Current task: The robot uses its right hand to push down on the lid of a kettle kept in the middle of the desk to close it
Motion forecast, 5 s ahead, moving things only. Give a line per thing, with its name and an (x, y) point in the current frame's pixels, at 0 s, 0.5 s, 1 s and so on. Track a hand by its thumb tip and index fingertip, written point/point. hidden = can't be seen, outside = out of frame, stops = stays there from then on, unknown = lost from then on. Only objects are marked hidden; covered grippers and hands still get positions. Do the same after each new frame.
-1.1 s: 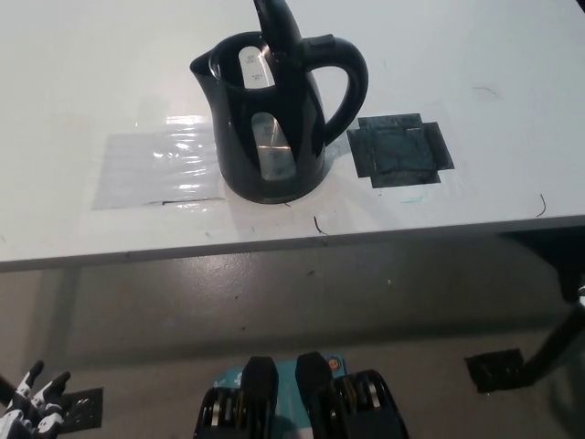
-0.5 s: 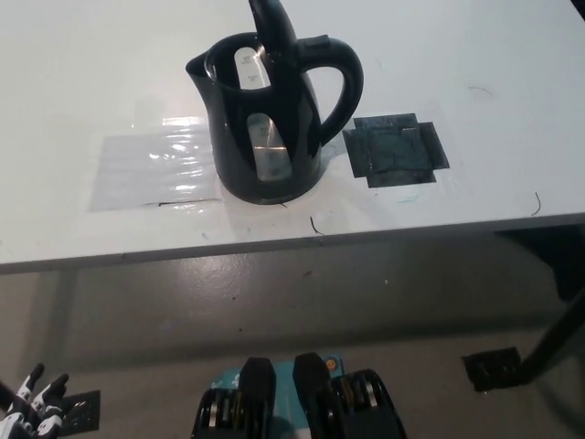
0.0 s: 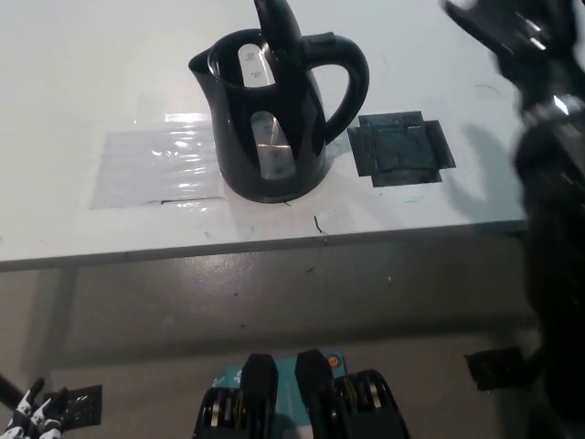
black kettle lid: (277, 20) (277, 20) (252, 48) (253, 33) (261, 23) (254, 32) (256, 28) (252, 56) stops
left robot hand: (41, 380)/(65, 390) (42, 411)/(71, 419) (46, 425)/(76, 430) (75, 416)/(103, 426) (96, 413)/(125, 426) (102, 399)/(131, 415) (108, 396)/(135, 413) (106, 395)/(133, 412) (101, 398)/(127, 412) (98, 399)/(126, 415) (90, 405)/(121, 419)
right robot hand: outside outside outside outside outside outside outside (194, 0)/(233, 0) (190, 5)/(224, 0) (216, 0)/(261, 0) outside

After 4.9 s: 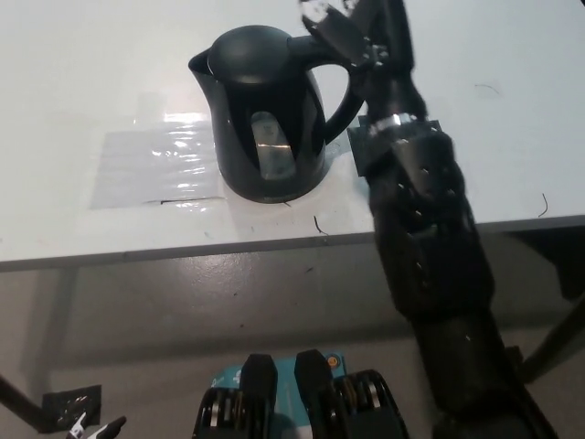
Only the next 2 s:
left robot hand: (93, 405)/(124, 420) (80, 402)/(106, 417) (41, 384)/(67, 394) stops
right robot hand: outside (441, 113)/(478, 37) (514, 230)/(534, 170) (533, 287)/(554, 250) (545, 293)/(568, 263)

